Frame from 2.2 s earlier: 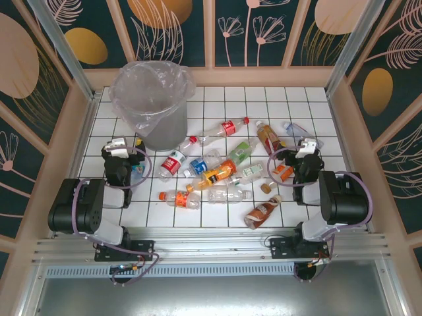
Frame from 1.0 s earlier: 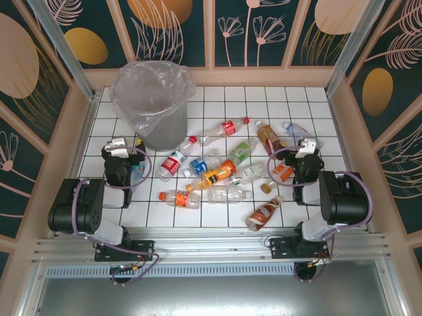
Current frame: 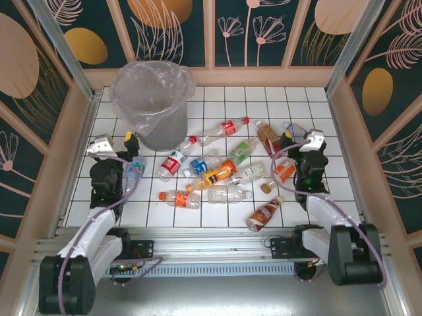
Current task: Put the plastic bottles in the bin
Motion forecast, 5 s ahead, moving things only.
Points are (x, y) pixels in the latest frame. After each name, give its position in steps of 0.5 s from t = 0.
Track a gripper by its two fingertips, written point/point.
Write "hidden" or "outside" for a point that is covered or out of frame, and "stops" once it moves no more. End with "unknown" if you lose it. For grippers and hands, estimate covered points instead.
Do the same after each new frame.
brown coffee bottle with cream cap: (264, 214) (264, 214) (264, 214) (264, 214) (264, 214) (265, 214) (265, 214) (267, 211) (273, 193) (270, 154) (239, 109)
robot's left gripper: (104, 135)/(128, 130) (129, 145)/(147, 139) (157, 142)/(173, 144) (185, 155)/(197, 167) (188, 165)/(198, 179) (186, 166)/(195, 181) (183, 163)/(194, 178) (182, 163)/(193, 178) (182, 159)/(194, 174) (164, 144)/(183, 157) (134, 140)/(159, 147)
robot's right gripper: (289, 131)/(314, 134) (286, 137)/(308, 144) (282, 155)/(301, 167) (271, 178)/(285, 187) (268, 197)/(280, 206) (268, 201)/(279, 210) (267, 201)/(277, 209) (271, 202)/(278, 208) (280, 180)/(286, 185) (281, 136)/(289, 139) (240, 86)/(250, 85)

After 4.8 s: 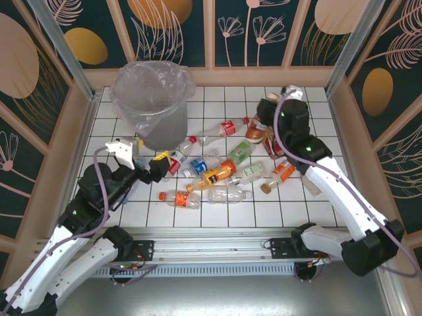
brown coffee bottle with cream cap: (260, 121) (207, 90) (185, 86) (162, 81) (166, 100) (164, 109) (158, 112) stops
robot's left gripper: (144, 140)/(167, 150) (133, 141)/(158, 148) (135, 141)/(159, 148) (135, 141)/(160, 148) (136, 141)/(160, 148) (136, 141)/(160, 148) (137, 141)/(162, 148) (143, 142)/(168, 150) (154, 145)/(177, 155) (175, 156)/(189, 175) (179, 159)/(191, 179)
robot's right gripper: (263, 100)/(272, 101) (201, 71)/(211, 68) (156, 53)/(165, 48) (152, 61)/(161, 56) (150, 65)/(160, 59) (148, 67)/(160, 60) (155, 63)/(170, 54) (179, 87)/(197, 74) (213, 140)/(230, 129) (218, 182)/(231, 170) (216, 198)/(230, 185)

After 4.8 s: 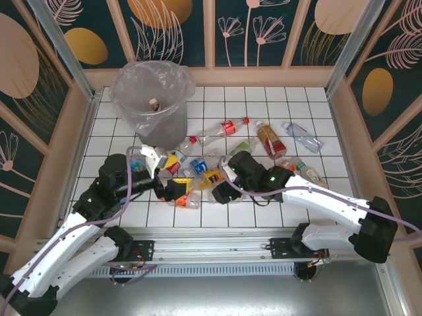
clear unlabelled bottle with white cap: (229, 194) (229, 194) (228, 196) (228, 198) (227, 196) (226, 171) (221, 156) (215, 156) (215, 157) (215, 157) (213, 150)
robot's left gripper: (179, 159)/(191, 178) (177, 159)/(189, 180) (177, 159)/(189, 179) (177, 159)/(189, 179) (175, 157)/(188, 175) (184, 157)/(195, 168) (197, 162)/(204, 172) (214, 164)/(217, 175) (219, 161)/(220, 170) (220, 159)/(221, 166) (218, 152)/(220, 158)
robot's right gripper: (215, 193)/(229, 180) (216, 200)/(231, 186) (213, 200)/(227, 185) (212, 201)/(224, 186) (211, 196)/(221, 185) (216, 162)/(226, 155) (214, 146)/(220, 142) (211, 146)/(214, 141) (210, 149)/(212, 144) (210, 149)/(212, 144) (217, 147)/(222, 140)

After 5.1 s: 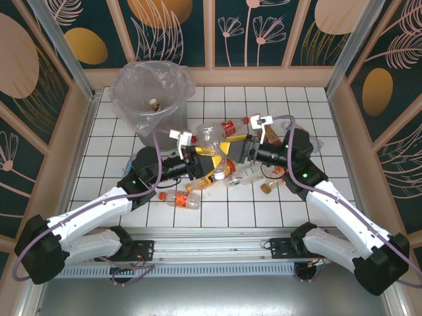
clear unlabelled bottle with white cap: (213, 149) (205, 129) (191, 101) (169, 72) (158, 74) (155, 85) hidden hidden hidden hidden hidden
robot's left gripper: (217, 151)/(220, 156) (207, 133)/(216, 136) (189, 102)/(202, 105) (165, 74)/(181, 76) (152, 75)/(167, 77) (154, 89)/(168, 90) (158, 99)/(171, 101) (154, 99)/(174, 101) (141, 91)/(166, 91) (140, 113)/(164, 117) (141, 125)/(164, 133)
robot's right gripper: (222, 146)/(227, 138) (230, 147)/(242, 134) (251, 178)/(267, 152) (255, 177)/(273, 152) (255, 176)/(273, 152) (251, 175)/(268, 152) (248, 175)/(265, 153) (246, 162)/(265, 147) (250, 149)/(271, 143) (250, 147)/(272, 146) (249, 153)/(270, 154)

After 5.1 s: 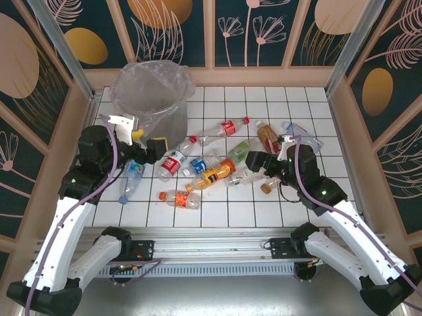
small clear bottle with orange label and cap: (181, 199) (181, 199) (181, 199) (181, 199) (180, 200) (180, 202) (177, 202) (171, 196) (163, 178) (161, 139) (163, 101)
robot's left gripper: (145, 129)/(166, 136) (145, 165)/(163, 154) (155, 193)/(168, 176) (163, 200)/(174, 185) (170, 203)/(181, 189) (174, 204)/(184, 191) (173, 202)/(181, 193) (168, 194)/(176, 187) (159, 175)/(168, 169) (156, 134)/(167, 129) (157, 93)/(170, 89)
robot's right gripper: (248, 155)/(269, 155) (246, 161)/(265, 161) (247, 167)/(267, 166) (248, 170)/(267, 169) (248, 170)/(268, 169) (248, 171)/(268, 170) (248, 171)/(268, 170) (243, 173)/(260, 167) (242, 187)/(251, 168) (248, 189)/(259, 165) (256, 180)/(272, 158)

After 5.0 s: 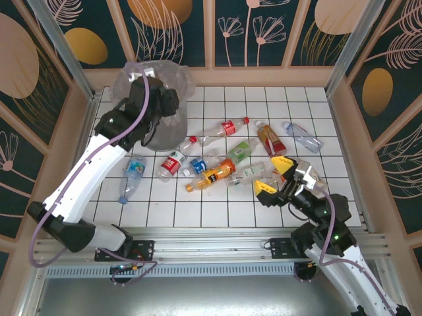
small clear bottle with orange label and cap: (163, 101) (152, 75) (155, 80) (160, 91) hidden hidden hidden hidden hidden hidden hidden
robot's left gripper: (158, 95)/(171, 91) (139, 65)/(152, 61) (156, 72)/(169, 71) (160, 84)/(171, 85) (160, 101)/(172, 102) (159, 105)/(173, 106) (155, 106)/(174, 106) (142, 92)/(166, 89) (144, 98)/(168, 98) (184, 128)/(198, 139) (205, 141)/(214, 152)
robot's right gripper: (255, 181)/(271, 159) (260, 176)/(278, 154) (260, 174)/(279, 154) (256, 172)/(274, 155) (262, 165)/(282, 155) (267, 159)/(286, 155) (275, 151)/(296, 152) (270, 150)/(290, 153) (273, 157)/(290, 164) (285, 161)/(299, 171) (280, 162)/(292, 172)

